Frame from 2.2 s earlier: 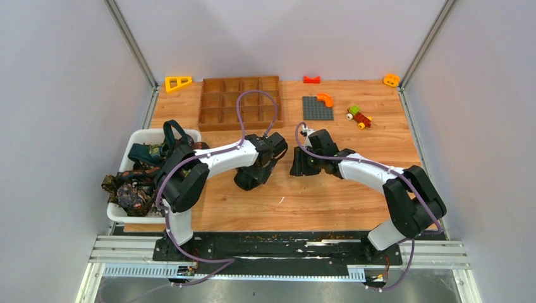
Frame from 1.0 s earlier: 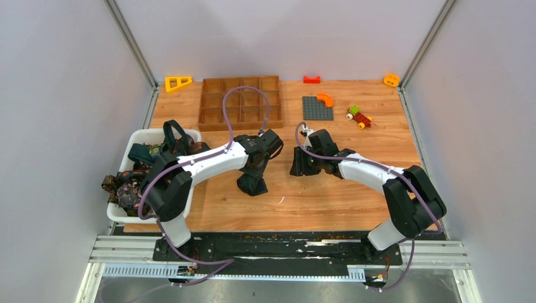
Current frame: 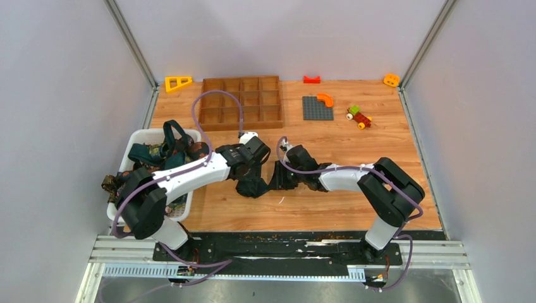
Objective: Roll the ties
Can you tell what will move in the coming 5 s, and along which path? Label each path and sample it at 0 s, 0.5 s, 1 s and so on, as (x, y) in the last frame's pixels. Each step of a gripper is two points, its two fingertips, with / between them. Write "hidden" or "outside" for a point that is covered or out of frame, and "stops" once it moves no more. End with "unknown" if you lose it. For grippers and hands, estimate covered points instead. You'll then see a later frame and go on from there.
dark rolled tie: (251, 185) (251, 185) (251, 186) (254, 186) (257, 185) (260, 186) (260, 186) (260, 186) (261, 186) (263, 186) (264, 183)
robot's left gripper: (239, 175)/(255, 176) (235, 171)/(243, 173) (240, 182)/(244, 183) (250, 187)/(253, 187) (250, 185)/(258, 187) (239, 180)/(258, 187) (242, 184)/(260, 190) (242, 181)/(259, 187) (245, 181)/(262, 186) (256, 185)/(268, 188) (260, 182)/(265, 184)
robot's right gripper: (268, 187)/(273, 187) (271, 188)/(276, 187) (271, 188)/(274, 188) (270, 188)/(271, 188) (270, 187)/(272, 187) (282, 182)/(287, 181) (294, 180)/(300, 179) stops

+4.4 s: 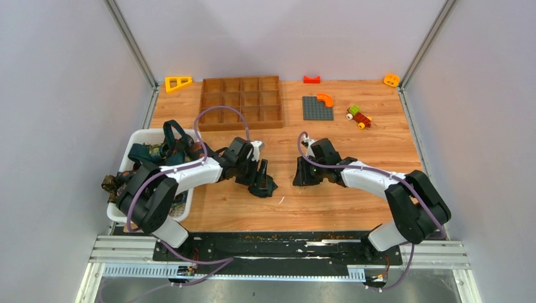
dark rolled tie: (263, 186) (265, 186) (256, 157) (231, 122) (216, 108) (210, 113) (210, 115) stops
robot's left gripper: (254, 184)/(267, 187) (261, 184)/(266, 185) (253, 154)/(259, 155) (227, 118)/(233, 118) (210, 102)/(215, 100) (206, 113)/(211, 111) (206, 117)/(210, 115) (208, 120)/(216, 118) (211, 121)/(217, 120) stops

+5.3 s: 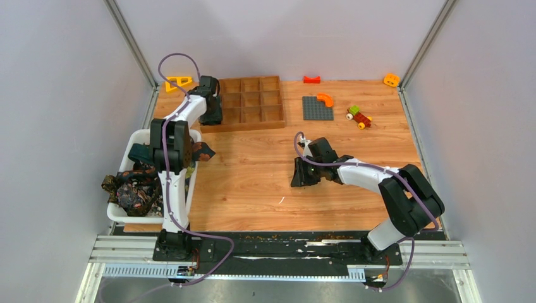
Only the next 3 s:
robot's left gripper: (208, 124)/(219, 123) (204, 125)/(221, 123) (195, 120)/(217, 118) (185, 113)/(209, 109) (180, 144)/(204, 141) (179, 164)/(203, 162) (177, 164)/(202, 161)
robot's right gripper: (292, 185)/(297, 184) (292, 185)/(297, 184) (292, 185)/(297, 184) (291, 185)/(296, 184) (297, 168)/(303, 166) (310, 148)/(325, 145) (307, 151)/(329, 146)

